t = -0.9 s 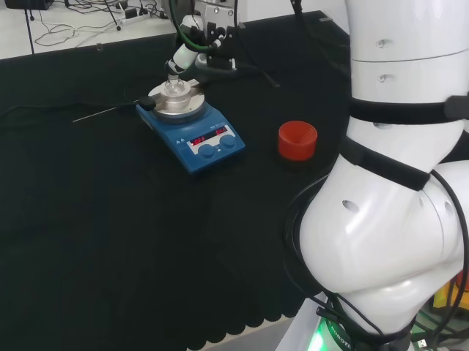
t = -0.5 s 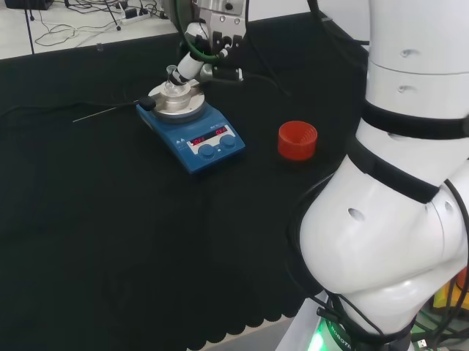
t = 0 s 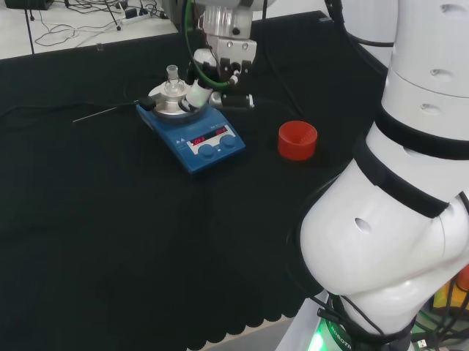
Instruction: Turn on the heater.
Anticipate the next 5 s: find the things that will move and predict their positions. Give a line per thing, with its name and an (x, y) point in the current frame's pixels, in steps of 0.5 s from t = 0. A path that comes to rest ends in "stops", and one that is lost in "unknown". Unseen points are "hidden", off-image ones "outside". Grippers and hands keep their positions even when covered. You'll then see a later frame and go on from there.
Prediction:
robot's hand: (184, 97) (194, 117) (213, 147) (223, 147) (229, 145) (230, 147) (226, 147) stops

